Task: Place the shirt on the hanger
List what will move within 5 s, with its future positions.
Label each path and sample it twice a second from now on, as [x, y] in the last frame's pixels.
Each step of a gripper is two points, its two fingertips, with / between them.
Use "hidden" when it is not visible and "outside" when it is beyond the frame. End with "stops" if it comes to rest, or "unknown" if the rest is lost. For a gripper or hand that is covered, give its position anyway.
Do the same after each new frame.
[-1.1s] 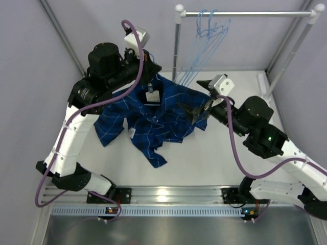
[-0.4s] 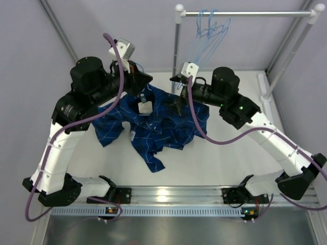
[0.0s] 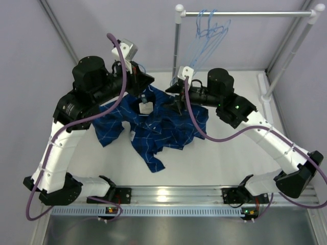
blue plaid shirt: [152, 123] [152, 125] [152, 125] [152, 125] [152, 125] [151, 125] [151, 126] [151, 126] [151, 127] [156, 128] [168, 130]
light blue wire hanger: [145, 99] [146, 101] [146, 101] [147, 100] [147, 101] [147, 101] [147, 102] [147, 102] [148, 103] [159, 103] [185, 107]
robot's left gripper: [153, 79]/[153, 79] [156, 82]/[156, 83] [155, 82]/[155, 83] [155, 81]/[156, 82] [157, 82]/[157, 82] [158, 84]/[159, 84] [158, 84]/[159, 84] [157, 85]/[158, 86] [157, 85]/[157, 85] [142, 78]/[159, 91] [128, 83]/[146, 98]
robot's right gripper: [162, 104]/[165, 93] [166, 110]/[170, 93] [168, 102]/[173, 89] [167, 104]/[169, 99] [168, 106]/[168, 106] [167, 109]/[167, 109] [169, 111]/[170, 108] [172, 111]/[172, 109] [172, 112]/[172, 112] [180, 113]/[180, 113] [205, 120]/[205, 120]

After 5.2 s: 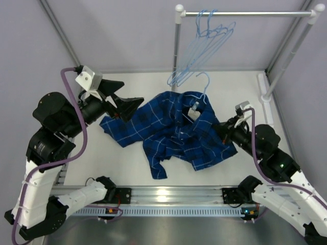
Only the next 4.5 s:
blue plaid shirt: [172, 131] [198, 124] [218, 101] [229, 89] [233, 82] [236, 84] [242, 78] [246, 78] [249, 79] [249, 78]
light blue wire hanger: [194, 109] [230, 97] [253, 62] [266, 44] [267, 38] [273, 48] [276, 48] [284, 45] stops
robot's left gripper: [125, 83]/[144, 97] [124, 85]/[143, 97] [122, 85]/[142, 94] [119, 83]/[140, 90] [118, 83]/[140, 90] [119, 86]/[141, 92] [119, 88]/[141, 93] [121, 87]/[142, 91] [116, 87]/[134, 84] [112, 97]/[130, 97]
robot's right gripper: [213, 124]/[213, 124] [242, 117]/[242, 117] [261, 80]/[261, 80] [274, 61]/[274, 61] [277, 53]/[277, 53] [282, 66]/[282, 66] [283, 69]/[283, 69] [278, 65]/[294, 66] [270, 53]/[297, 48] [236, 106]/[253, 102]

